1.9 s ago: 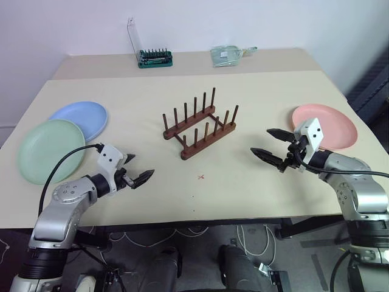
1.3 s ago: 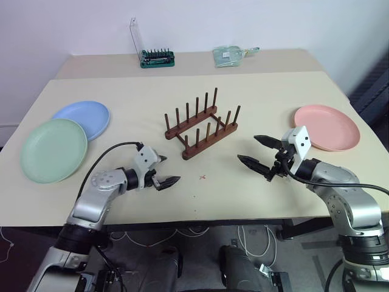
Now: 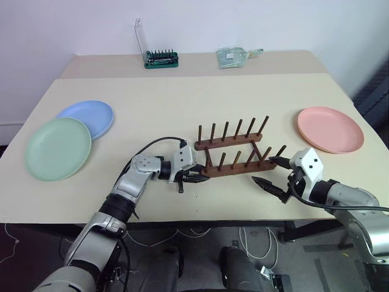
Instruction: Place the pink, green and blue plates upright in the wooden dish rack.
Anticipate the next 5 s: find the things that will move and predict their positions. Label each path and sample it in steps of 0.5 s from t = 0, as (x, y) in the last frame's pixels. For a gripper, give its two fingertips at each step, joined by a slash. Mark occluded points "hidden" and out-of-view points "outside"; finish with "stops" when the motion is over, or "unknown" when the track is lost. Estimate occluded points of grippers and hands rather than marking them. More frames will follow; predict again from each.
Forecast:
wooden dish rack: (235, 151) (234, 148) (234, 148) (234, 143) (230, 132) (227, 126) stops
pink plate: (327, 128) (327, 128) (327, 128) (327, 128) (327, 128) (327, 128) (333, 125) (309, 68) (284, 59) (275, 79) (270, 97)
left gripper: (210, 178)/(205, 167) (210, 177)/(207, 169) (211, 179)/(209, 173) (211, 173)/(209, 170) (208, 166)/(207, 163) (217, 165)/(216, 161) (221, 168)/(220, 164) (224, 168)/(222, 165) (222, 167)/(221, 164) (221, 167)/(220, 163) (220, 164)/(219, 161)
right gripper: (251, 176)/(269, 158) (255, 175)/(267, 162) (259, 170)/(264, 164) (261, 164)/(263, 161) (269, 155)/(276, 149) (302, 147)/(310, 139) (321, 144)/(324, 139) (295, 97)/(303, 94) (277, 82)/(284, 79) (273, 89)/(279, 87) (286, 74)/(302, 70)

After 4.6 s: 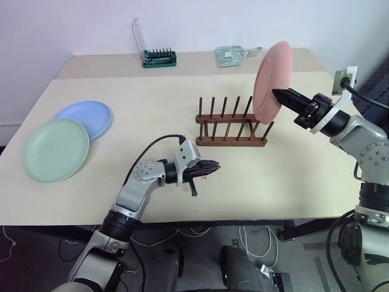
pink plate: (273, 83) (269, 100) (264, 104) stops
green plate: (53, 151) (53, 151) (53, 151) (52, 151) (51, 152) (60, 151) (95, 90) (167, 67) (180, 55) (187, 52) (207, 61)
left gripper: (221, 167)/(219, 163) (220, 164)/(219, 160) (169, 127)/(152, 118) (90, 124)/(70, 127) (49, 159)/(43, 168) (36, 174)/(35, 179) (60, 102)/(57, 105) (131, 64)/(128, 68) (142, 52)/(139, 55) (123, 0)/(91, 21) (155, 74)/(130, 77)
right gripper: (272, 90)/(278, 89) (290, 70)/(308, 65) (230, 117)/(242, 90) (199, 147)/(203, 116) (191, 150)/(198, 123) (192, 151)/(200, 124) (188, 137)/(198, 106) (184, 113)/(185, 82) (187, 103)/(185, 98) (190, 100)/(188, 96) (207, 90)/(209, 87)

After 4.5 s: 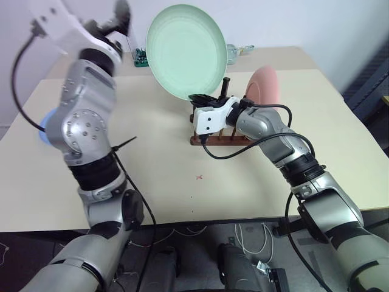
green plate: (187, 52) (207, 61) (227, 71) (232, 81) (233, 99) (233, 103) stops
blue plate: (72, 123) (72, 123) (72, 123) (72, 123) (72, 123) (72, 123) (72, 123) (72, 123) (80, 120) (131, 83) (176, 60)
left gripper: (123, 0)/(91, 21) (155, 74)/(130, 77) (187, 149)/(169, 133) (195, 164)/(178, 145) (197, 163)/(180, 144) (197, 160)/(179, 141) (134, 120)/(105, 116) (76, 130)/(63, 132) (59, 134)/(55, 137) (102, 92)/(99, 96) (142, 66)/(138, 69)
right gripper: (190, 100)/(188, 96) (207, 90)/(209, 87) (225, 80)/(230, 78) (230, 80)/(236, 79) (226, 80)/(234, 80) (225, 61)/(245, 55) (197, 93)/(214, 64) (180, 112)/(192, 77) (184, 120)/(196, 87) (184, 120)/(193, 85) (185, 115)/(188, 82)

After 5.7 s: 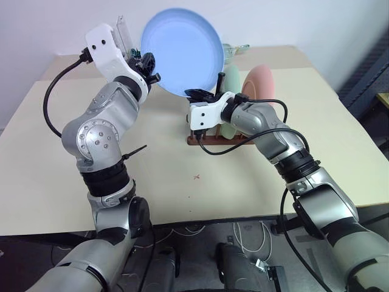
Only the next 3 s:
blue plate: (182, 52) (183, 59) (185, 66) (192, 75) (201, 91) (201, 102) (206, 103)
left gripper: (151, 54)/(135, 57) (156, 76)/(129, 79) (160, 115)/(136, 109) (169, 145)/(147, 132) (182, 156)/(162, 140) (185, 158)/(166, 142) (189, 156)/(170, 141)
right gripper: (187, 97)/(184, 91) (184, 91)/(185, 87) (181, 84)/(187, 81) (185, 80)/(193, 79) (190, 82)/(201, 82) (189, 78)/(208, 74) (211, 74)/(237, 52)

